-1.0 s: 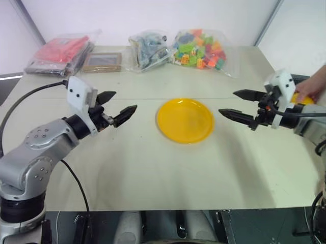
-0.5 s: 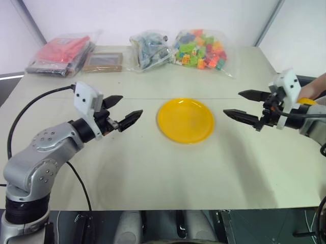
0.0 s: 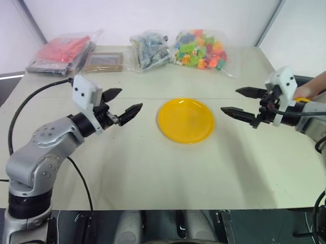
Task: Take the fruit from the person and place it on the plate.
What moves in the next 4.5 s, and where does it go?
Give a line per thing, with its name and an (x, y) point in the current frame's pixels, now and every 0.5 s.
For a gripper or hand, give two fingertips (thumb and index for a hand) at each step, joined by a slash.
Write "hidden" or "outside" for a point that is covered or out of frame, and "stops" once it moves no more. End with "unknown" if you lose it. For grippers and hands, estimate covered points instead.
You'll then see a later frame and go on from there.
yellow mango: (299, 104) (285, 93) (216, 65) (164, 42) (163, 39) (161, 38) (169, 57) (188, 98) (195, 113) (199, 122)
left gripper: (122, 89)/(143, 103) (126, 87)/(145, 100) (127, 77)/(147, 85) (132, 65)/(151, 68) (148, 49)/(165, 52) (155, 45)/(171, 47) (167, 62)/(179, 66) (186, 95)/(194, 104) (182, 94)/(193, 104) (172, 90)/(185, 104)
right gripper: (235, 90)/(221, 108) (237, 92)/(221, 109) (232, 82)/(216, 101) (227, 76)/(211, 95) (227, 80)/(210, 99) (227, 82)/(211, 100) (231, 90)/(214, 108) (239, 107)/(221, 125) (239, 109)/(220, 127) (239, 110)/(221, 128)
person's hand: (291, 101)/(288, 97) (275, 88)/(272, 85) (202, 55)/(203, 57) (147, 28)/(150, 35) (146, 27)/(150, 32) (145, 25)/(148, 30) (171, 42)/(172, 44) (232, 78)/(227, 76) (256, 89)/(254, 85) (269, 96)/(269, 90)

